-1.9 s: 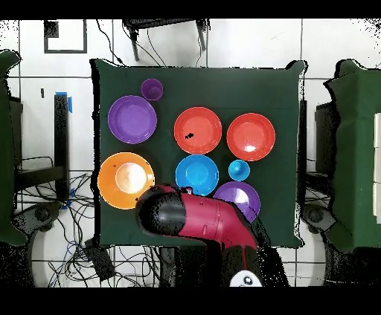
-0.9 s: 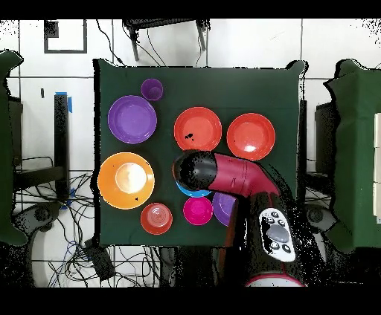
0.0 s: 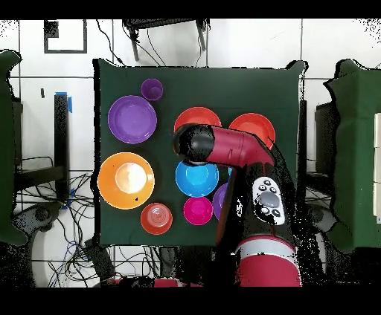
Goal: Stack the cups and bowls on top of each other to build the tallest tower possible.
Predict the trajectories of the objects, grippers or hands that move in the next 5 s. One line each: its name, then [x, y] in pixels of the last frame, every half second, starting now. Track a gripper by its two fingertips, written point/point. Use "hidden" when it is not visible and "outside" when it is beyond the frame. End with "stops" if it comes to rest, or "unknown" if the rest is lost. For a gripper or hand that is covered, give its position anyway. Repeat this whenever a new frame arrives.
gripper: [194, 142]/[206, 142] [188, 134]/[201, 134] [192, 132]/[205, 133] [217, 143]/[230, 145] [241, 163]/[253, 166] [243, 187]/[255, 189] [237, 196]/[249, 198] [236, 195]/[247, 197] [233, 194]/[244, 196] [233, 191]/[244, 193] [231, 188]/[242, 190]

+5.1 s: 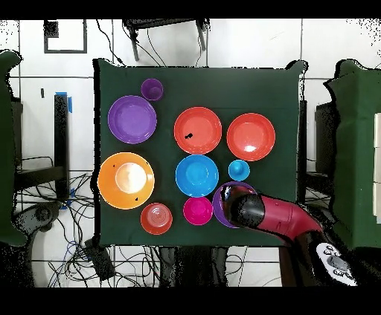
gripper: [231, 188]/[242, 190] [227, 190]/[238, 191] [226, 188]/[237, 189] [227, 188]/[238, 190] [225, 189]/[235, 189] [224, 188]/[235, 189] [225, 187]/[235, 188] [222, 189]/[233, 189] [222, 187]/[234, 187] [228, 177]/[239, 177] [229, 167]/[240, 167]

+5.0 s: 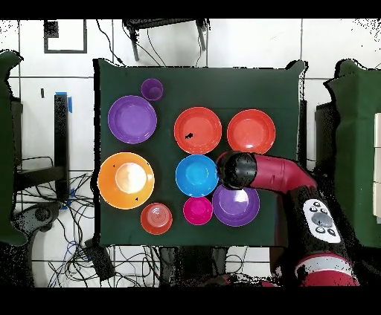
gripper: [228, 165]/[240, 165] [222, 158]/[234, 158] [223, 158]/[234, 158] [227, 156]/[239, 156] [228, 152]/[240, 153] [215, 146]/[227, 146] [208, 143]/[220, 145] [210, 144]/[222, 145] [217, 146]/[229, 147] [216, 150]/[227, 152] [213, 158]/[224, 159]

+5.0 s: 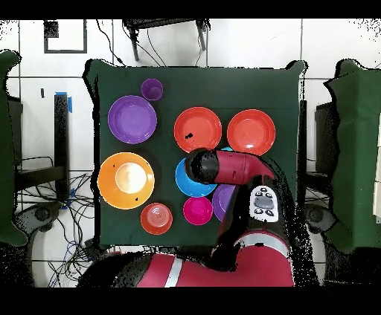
small blue cup: [224, 157] [224, 157] [225, 157] [225, 157] [225, 157] [226, 157] [228, 158] [239, 162] [246, 165] stops
gripper: [213, 158]/[224, 159] [213, 157]/[225, 159] [214, 157]/[225, 158] [214, 156]/[225, 158] [214, 156]/[225, 158] [214, 156]/[225, 158] [216, 156]/[227, 159] [228, 158]/[239, 161] [237, 163]/[248, 166] [237, 168]/[248, 169] [238, 169]/[248, 168]

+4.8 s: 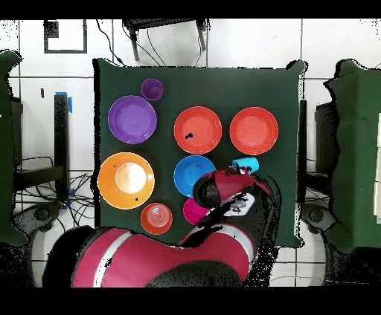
small blue cup: [246, 166] [248, 167] [252, 167] [259, 163] [262, 158] [264, 155] [263, 153] [263, 161] [261, 165] [256, 160] [252, 155]
red bowl: [254, 131] [254, 131] [254, 131] [254, 128] [254, 123] [254, 120] stops
gripper: [236, 169]/[247, 168] [243, 173]/[253, 172] [256, 176]/[267, 175] [268, 172]/[274, 172] [272, 167]/[272, 167] [276, 164]/[276, 164] [272, 161]/[272, 161] [274, 168]/[274, 168] [272, 168]/[272, 168] [268, 162]/[268, 162] [264, 157]/[264, 157]

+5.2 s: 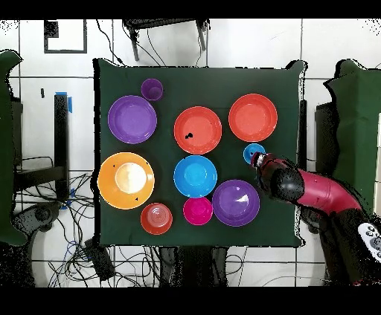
small blue cup: [254, 154] [253, 152] [245, 149] [243, 148] [243, 149] [241, 149] [242, 150] [242, 150] [242, 150] [242, 150] hidden
gripper: [266, 155]/[266, 155] [264, 153]/[264, 153] [257, 149]/[257, 149] [255, 148]/[255, 148] [250, 147]/[255, 148] [242, 145]/[253, 148] [242, 150]/[253, 152] [248, 149]/[259, 152] [251, 150]/[262, 152] [239, 145]/[251, 147] [215, 139]/[228, 139]

